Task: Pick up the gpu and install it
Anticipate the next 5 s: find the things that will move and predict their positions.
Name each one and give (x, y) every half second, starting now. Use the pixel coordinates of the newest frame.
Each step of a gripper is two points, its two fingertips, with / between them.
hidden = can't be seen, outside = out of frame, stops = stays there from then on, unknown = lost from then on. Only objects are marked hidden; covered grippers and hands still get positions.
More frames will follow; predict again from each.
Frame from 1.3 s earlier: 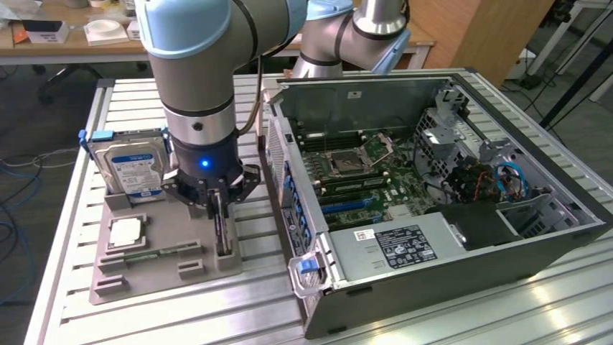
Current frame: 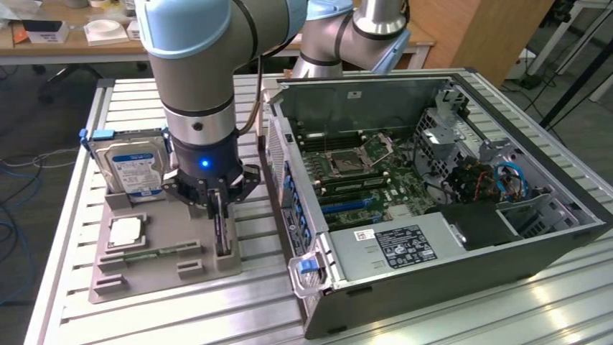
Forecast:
graphics card: (219, 216) (219, 216) (219, 216) (219, 216) (219, 216) (219, 214) (218, 210) (217, 207) (216, 204) (214, 197) (213, 188)
gripper: (225, 216)/(214, 216) (225, 216)/(214, 216) (225, 216)/(214, 216) (225, 215)/(214, 216) (225, 216)/(214, 216) (225, 216)/(214, 216) (225, 216)/(214, 216) (224, 211)/(213, 211) (223, 202)/(211, 203) (222, 192)/(210, 193) (220, 182)/(208, 183)

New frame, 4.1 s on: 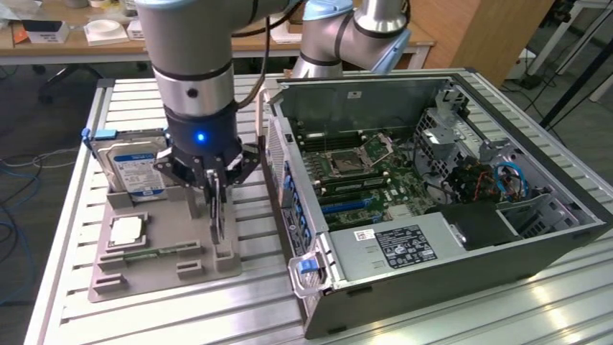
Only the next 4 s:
graphics card: (216, 203) (214, 195) (213, 187) (212, 179) (211, 170) (210, 161) (211, 150) (223, 138) (236, 126)
gripper: (223, 200)/(211, 201) (221, 190)/(210, 191) (220, 180)/(208, 181) (219, 171)/(207, 172) (218, 162)/(205, 163) (217, 150)/(203, 150) (215, 137)/(202, 138) (226, 129)/(212, 130) (243, 124)/(230, 125)

